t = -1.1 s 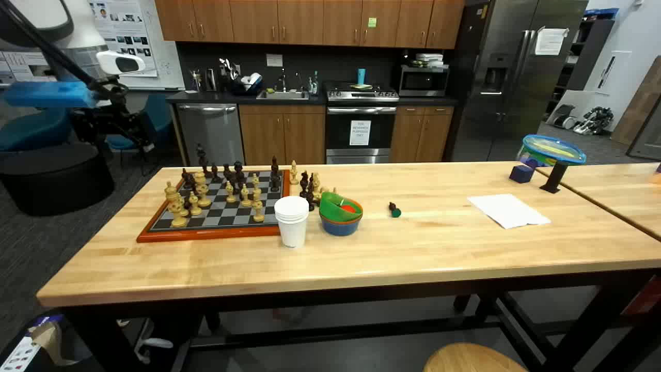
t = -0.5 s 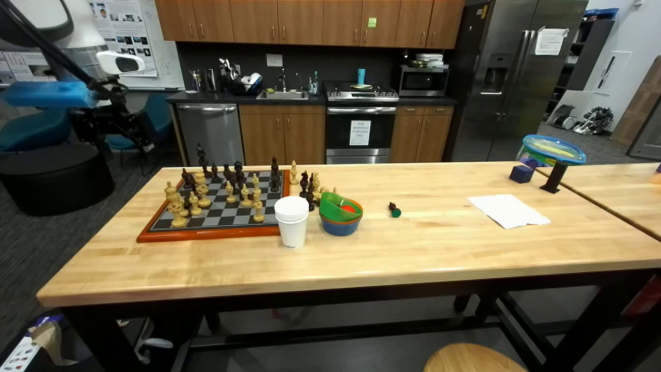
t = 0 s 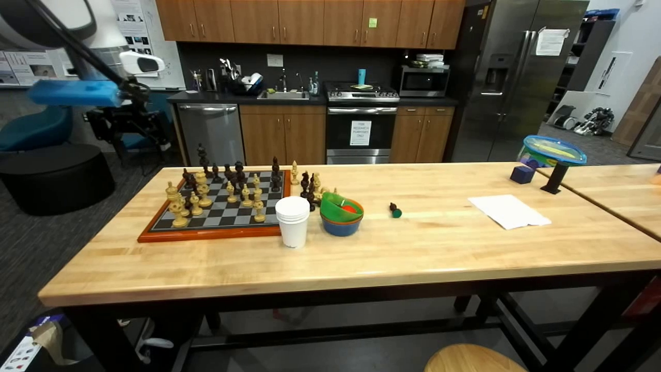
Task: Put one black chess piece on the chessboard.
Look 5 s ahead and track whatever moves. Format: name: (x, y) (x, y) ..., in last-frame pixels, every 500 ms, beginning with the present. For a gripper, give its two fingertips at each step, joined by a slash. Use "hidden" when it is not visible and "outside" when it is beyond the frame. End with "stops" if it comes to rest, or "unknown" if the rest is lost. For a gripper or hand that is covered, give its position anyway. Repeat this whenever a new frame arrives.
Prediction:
tall black chess piece: (311, 189) (311, 189) (311, 189) (311, 189) (311, 189) (311, 189) (311, 189) (310, 189) (298, 184) (276, 181) (249, 185)
light wooden chess piece: (258, 208) (258, 208) (258, 208) (258, 208) (258, 208) (258, 208) (258, 208) (258, 208) (258, 208) (253, 210) (242, 214)
small black chess piece: (310, 202) (310, 202) (310, 202) (310, 202) (310, 202) (310, 202) (310, 202) (310, 202) (310, 204) (311, 209) (312, 215)
gripper: (165, 162)/(128, 160) (248, 157)/(212, 156) (255, 158)/(220, 157) (279, 166)/(247, 166) (304, 181)/(273, 179) (316, 186)/(286, 184) (319, 191)/(295, 188) (312, 192)/(305, 191) (306, 185)/(301, 185) (276, 170)/(270, 169) (246, 171)/(240, 171)

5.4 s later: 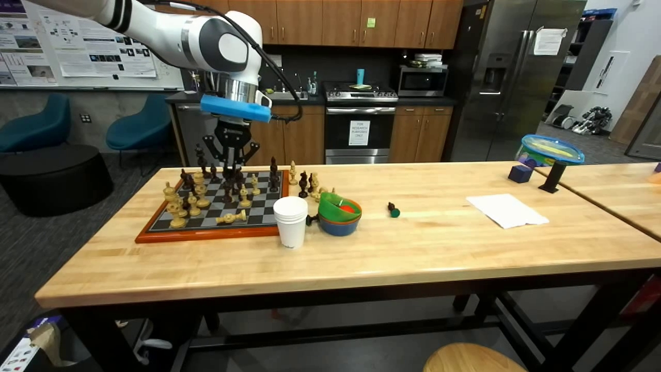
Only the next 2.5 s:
tall black chess piece: (227, 188) (222, 192) (227, 193) (241, 195) (250, 198) (252, 199)
gripper: (231, 179)/(226, 178) (226, 183)/(220, 182) (227, 184)/(222, 184) (244, 186)/(238, 186) (257, 194)/(251, 194) (267, 182)/(244, 183)

